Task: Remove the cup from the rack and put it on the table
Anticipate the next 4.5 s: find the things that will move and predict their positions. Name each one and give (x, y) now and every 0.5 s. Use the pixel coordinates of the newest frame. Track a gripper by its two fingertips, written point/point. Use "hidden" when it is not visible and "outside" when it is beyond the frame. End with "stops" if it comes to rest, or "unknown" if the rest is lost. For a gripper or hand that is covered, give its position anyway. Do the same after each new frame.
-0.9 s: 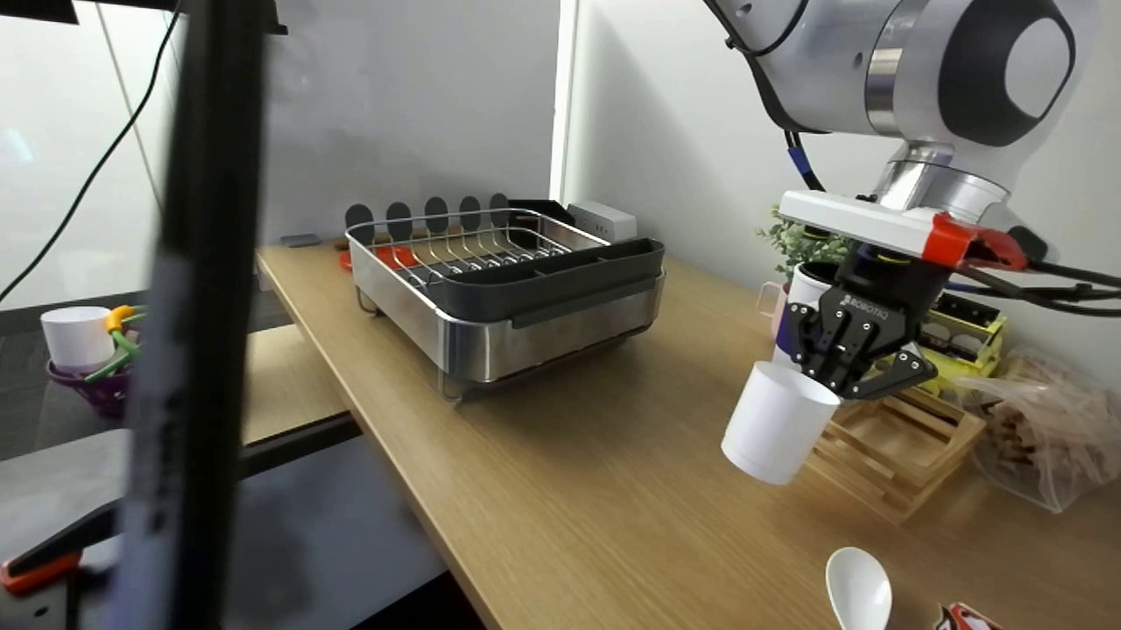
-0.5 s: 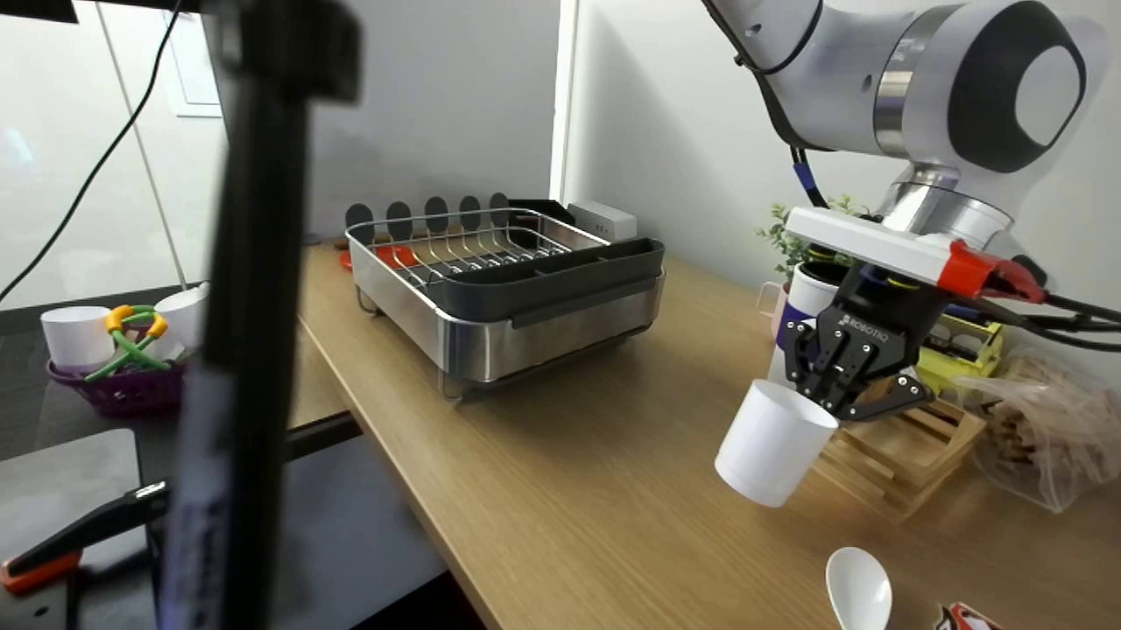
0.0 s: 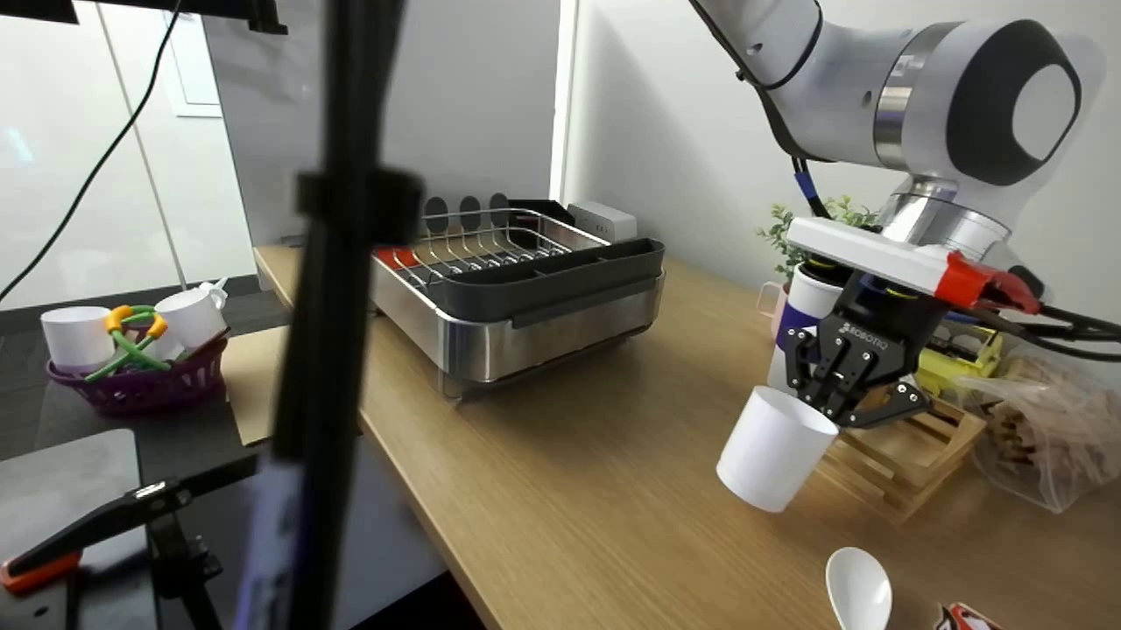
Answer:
gripper: (804, 450)/(796, 444) (817, 442)/(809, 436) (819, 440)/(811, 435) (819, 440)/(811, 435) (819, 440)/(811, 435) (822, 443)/(807, 432) (850, 453)/(790, 413) (875, 441)/(793, 389) (896, 404)/(812, 356) (895, 407)/(811, 358)

